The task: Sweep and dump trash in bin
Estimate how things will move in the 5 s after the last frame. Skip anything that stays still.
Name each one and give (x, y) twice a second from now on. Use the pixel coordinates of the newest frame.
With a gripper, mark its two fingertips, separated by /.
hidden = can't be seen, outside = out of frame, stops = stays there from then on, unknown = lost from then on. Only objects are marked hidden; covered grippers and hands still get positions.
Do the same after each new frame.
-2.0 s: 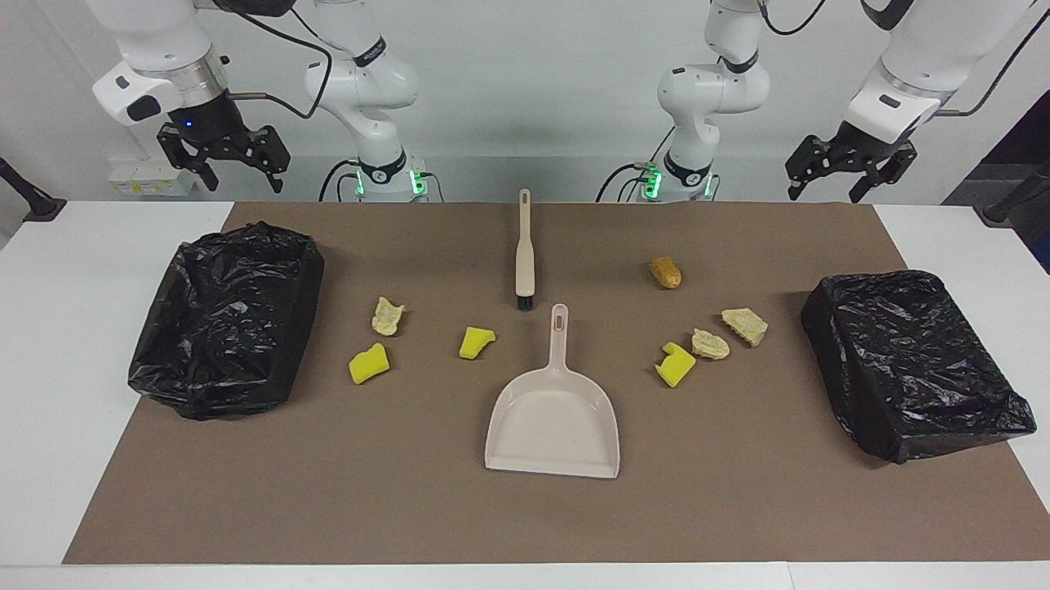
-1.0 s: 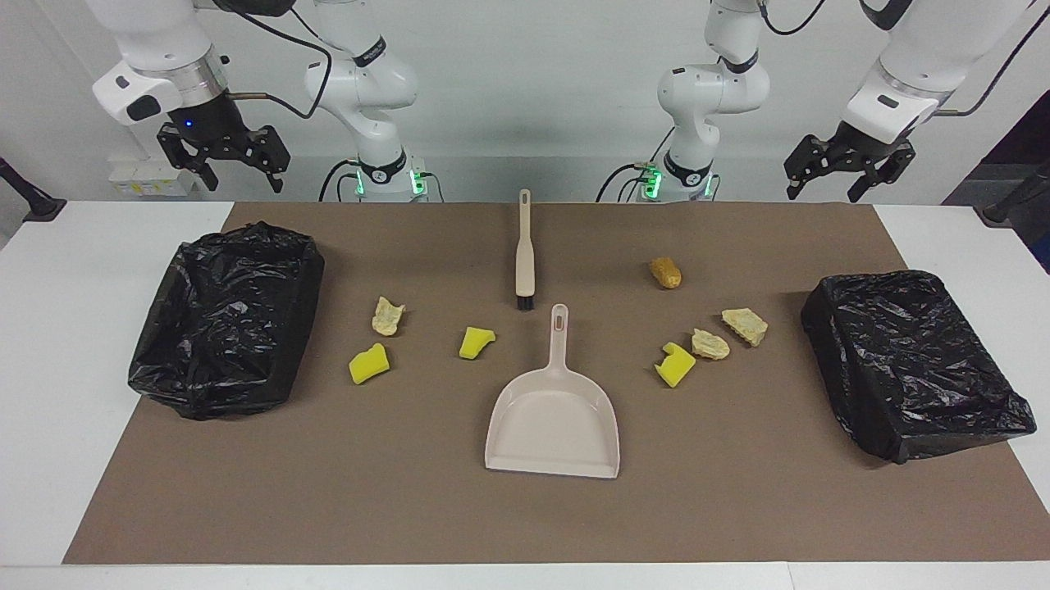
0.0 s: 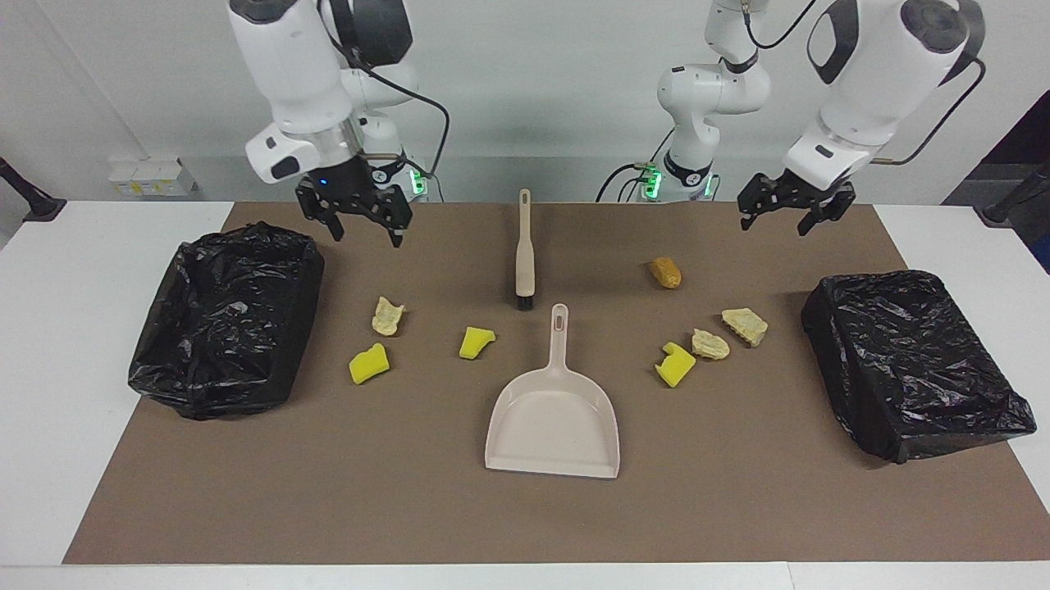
beige dustpan: (553, 406) (553, 406) (553, 406) (553, 406) (544, 406) (532, 388) (516, 375) (490, 372) (477, 372) (477, 372) (493, 369)
beige hand brush: (525, 252) (525, 252) hidden hidden hidden (525, 252) (525, 252) (525, 252) (524, 254) (567, 269) (639, 297)
robot's left gripper: (743, 228)/(796, 232) (662, 233)/(708, 242) (599, 219)/(641, 227) (565, 222)/(603, 231) (540, 207)/(578, 218) (515, 215)/(552, 226) (503, 219)/(539, 228) (508, 221)/(532, 225) (518, 225)/(529, 226) (548, 231)/(559, 231) (610, 257)/(621, 254)
robot's right gripper: (348, 241)/(402, 247) (477, 315)/(525, 324) (532, 328)/(577, 336) (540, 336)/(575, 341) (539, 338)/(555, 340) (487, 302)/(505, 297) (451, 312)/(465, 303) (411, 334)/(420, 321) (395, 348)/(402, 333) stops

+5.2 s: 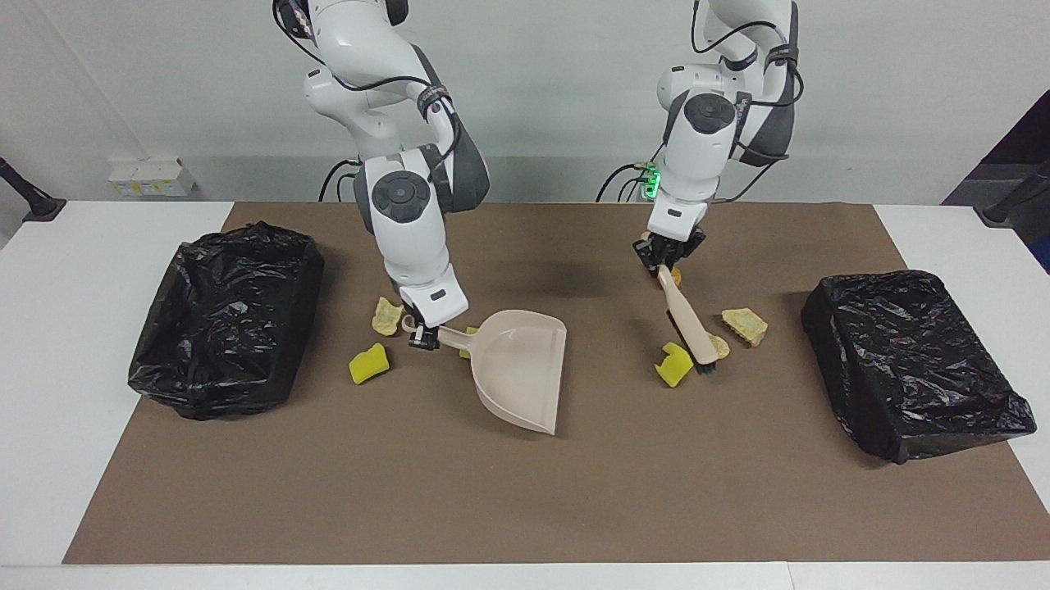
beige dustpan: (507, 365) (517, 363) (519, 362) (518, 362) (523, 358) (536, 351) (539, 348) stops
beige hand brush: (684, 315) (759, 336) (794, 342) (754, 343) (684, 340) (618, 332) (577, 310) (614, 296) (696, 286) (724, 265) (689, 258)
yellow sponge piece: (674, 364) (674, 364) (674, 364) (671, 364) (651, 365) (592, 354) (540, 334) stops
small pale bread scrap: (709, 344) (709, 344) (709, 344) (697, 343) (657, 336) (598, 324) (569, 313) (579, 314) (589, 316) stops
large pale bread scrap: (745, 326) (745, 326) (744, 326) (736, 323) (722, 316) stops
robot's left gripper: (650, 274)/(661, 270) (733, 301)/(744, 297) (773, 308)/(783, 305) (732, 307)/(743, 304) (668, 298)/(679, 298) (607, 296)/(618, 297) (547, 269)/(558, 270) (590, 260)/(601, 258) (661, 259)/(670, 253) (698, 240)/(704, 233) (651, 233)/(659, 227)
robot's right gripper: (431, 347)/(437, 332) (450, 347)/(454, 333) (448, 348)/(453, 333) (448, 348)/(452, 334) (454, 351)/(456, 336) (467, 347)/(469, 333) stops

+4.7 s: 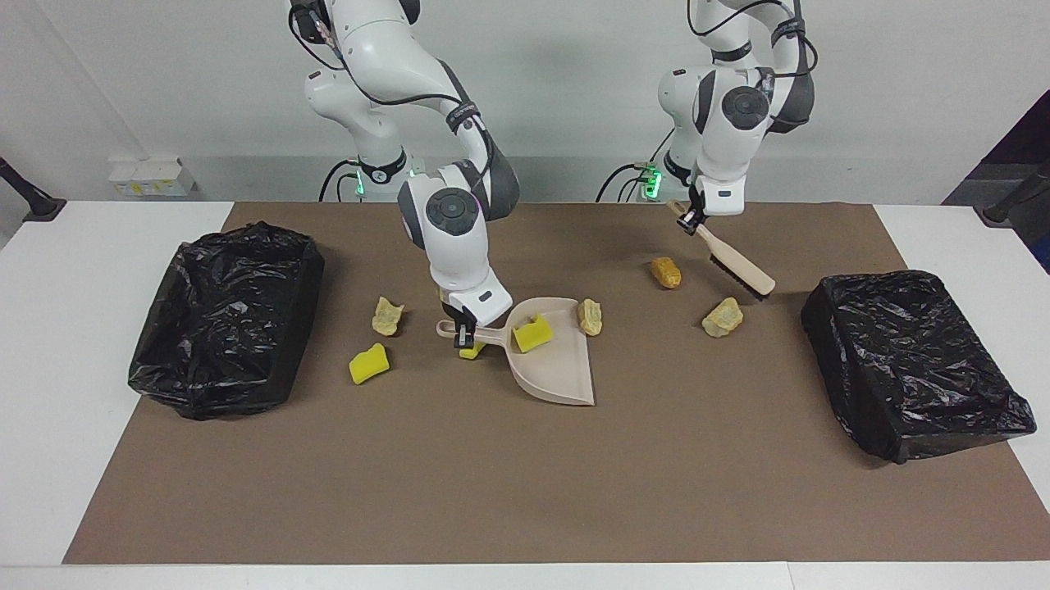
beige hand brush: (727, 257) (673, 259) (633, 276) (579, 286) (581, 288) (646, 287) (724, 295) (742, 287) (703, 299) (640, 304) (590, 307)
small pale bread scrap: (589, 316) (591, 315) (580, 315) (551, 322) stops
large pale bread scrap: (722, 316) (722, 316) (722, 316) (722, 316) (722, 316) (722, 316) (722, 316) (722, 316) (684, 331) (624, 336) (574, 344)
golden brown nugget: (664, 272) (658, 275) (623, 300) (574, 321) (563, 331) (569, 333) (569, 333) (569, 333) (569, 333) (568, 333) (559, 335)
robot's left gripper: (689, 233)/(696, 226) (636, 239)/(643, 233) (606, 267)/(613, 261) (543, 257)/(552, 254) (543, 259)/(553, 256) (606, 255)/(616, 250) (687, 269)/(695, 262) (712, 260)/(721, 254) (683, 270)/(692, 265) (628, 274)/(639, 273) (571, 269)/(583, 270)

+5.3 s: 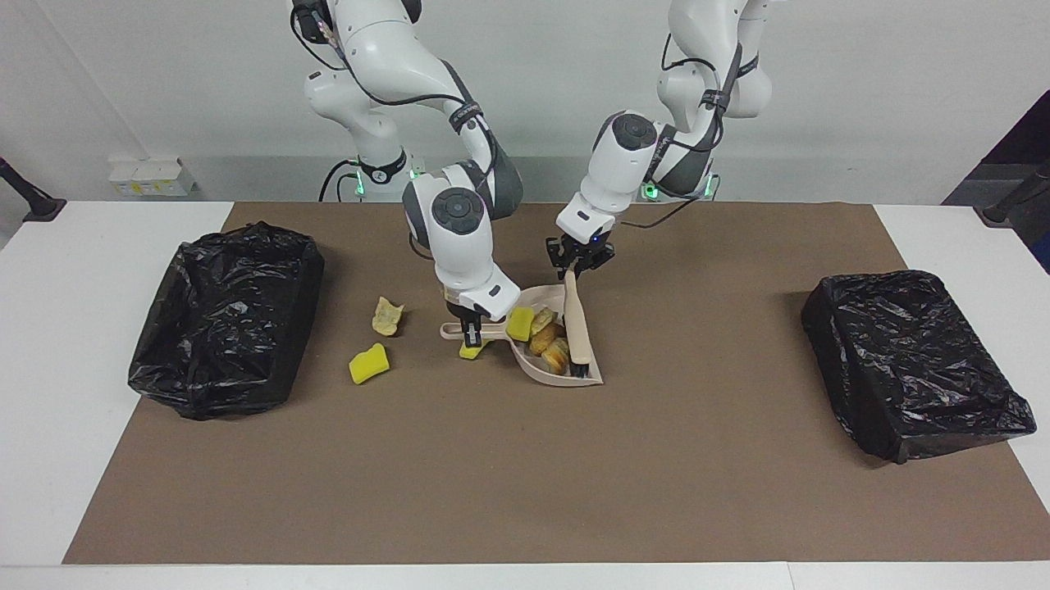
beige dustpan: (545, 334) (541, 337) (537, 339) (525, 343) (450, 337) (345, 318) (247, 295) (203, 292) (184, 300) (179, 302) (168, 255)
beige hand brush: (576, 313) (604, 319) (633, 324) (690, 318) (704, 315) (666, 295) (605, 261) (582, 257) (569, 252) (561, 242) (559, 238)
yellow sponge piece: (520, 323) (519, 324) (519, 326) (508, 330) (431, 321) (326, 301) (230, 280) (188, 275) (189, 285) (234, 304) (251, 305)
small pale bread scrap: (541, 321) (541, 324) (541, 328) (533, 331) (460, 324) (357, 306) (261, 285) (221, 282) (223, 293) (260, 313) (274, 320)
large pale bread scrap: (556, 356) (559, 362) (561, 368) (550, 374) (468, 372) (355, 355) (253, 331) (214, 328) (208, 342) (228, 356) (236, 359)
golden brown nugget: (545, 338) (546, 343) (546, 349) (536, 354) (458, 348) (351, 329) (253, 306) (212, 303) (214, 318) (251, 339) (264, 347)
robot's left gripper: (562, 277)/(573, 278) (579, 290)/(590, 290) (610, 284)/(622, 282) (675, 273)/(687, 271) (678, 272)/(690, 270) (659, 266)/(671, 264) (593, 225)/(604, 223) (566, 226)/(577, 225) (552, 223)/(562, 223) (547, 212)/(557, 212) (544, 208)/(565, 208)
robot's right gripper: (473, 345)/(472, 331) (473, 345)/(472, 331) (468, 347)/(467, 333) (454, 351)/(454, 336) (387, 344)/(391, 328) (251, 321)/(259, 305) (163, 297)/(170, 282) (111, 285)/(118, 271) (69, 272)/(79, 257) (85, 278)/(94, 262) (62, 213)/(74, 198)

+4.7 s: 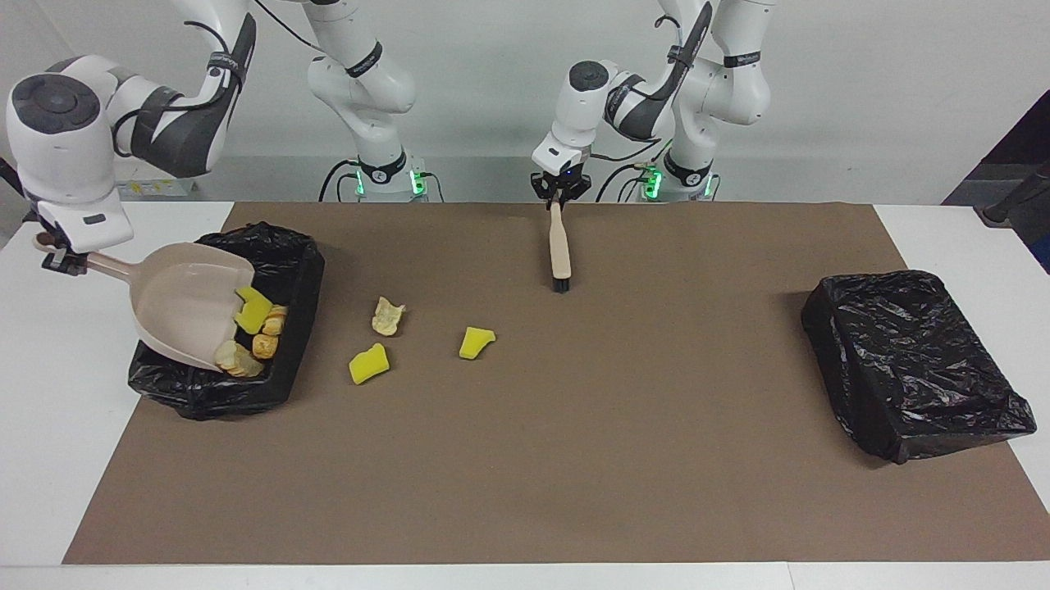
beige dustpan: (177, 300) (178, 257) (220, 274) (263, 291) (305, 308) (318, 318) (319, 324) (321, 328) (421, 396) (497, 390) (543, 389)
robot's left gripper: (547, 209)/(557, 209) (542, 208)/(572, 208) (577, 219)/(617, 219) (644, 239)/(688, 240) (694, 240)/(742, 242) (733, 233)/(783, 236) stops
robot's right gripper: (78, 271)/(88, 255) (76, 193)/(90, 179) (217, 229)/(237, 220) (218, 229)/(237, 220) (233, 232)/(253, 223) (251, 238)/(271, 230) (251, 238)/(271, 230) (267, 249)/(288, 242) (399, 325)/(416, 319) (458, 312)/(476, 308) (546, 319)/(562, 317)

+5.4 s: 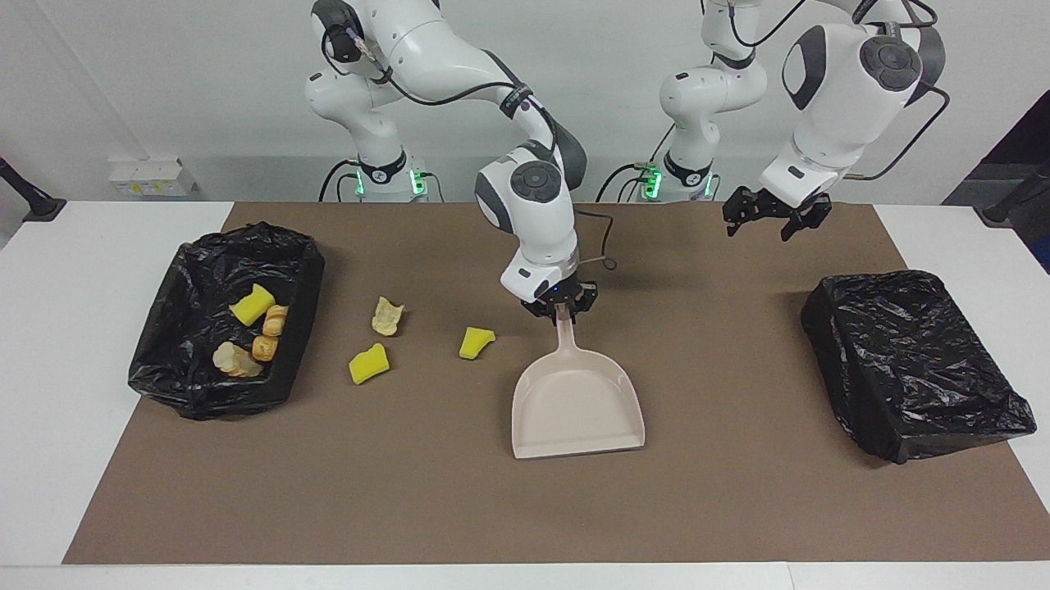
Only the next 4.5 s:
beige dustpan: (576, 392) (584, 388) (584, 388) (584, 388) (584, 388) (584, 388) (589, 389) (608, 391) (629, 392) (662, 387)
beige hand brush: hidden hidden (559, 238) (559, 238) (559, 238) (559, 238) (546, 237) (489, 235) (426, 243) (337, 303)
robot's left gripper: (733, 233)/(783, 236) (730, 236)/(780, 239) (722, 250)/(772, 254) (681, 278)/(731, 285) (594, 304)/(641, 311) (555, 308)/(597, 309) (550, 317)/(583, 316) (561, 320)/(576, 320) (600, 314)/(616, 313) (677, 302)/(694, 307)
robot's right gripper: (555, 323)/(571, 321) (558, 321)/(583, 318) (540, 275)/(587, 271) (544, 213)/(585, 208) (536, 202)/(573, 197) (549, 211)/(563, 209) (549, 212)/(559, 210) (500, 177)/(511, 176) (420, 206)/(432, 206) (329, 266)/(342, 266)

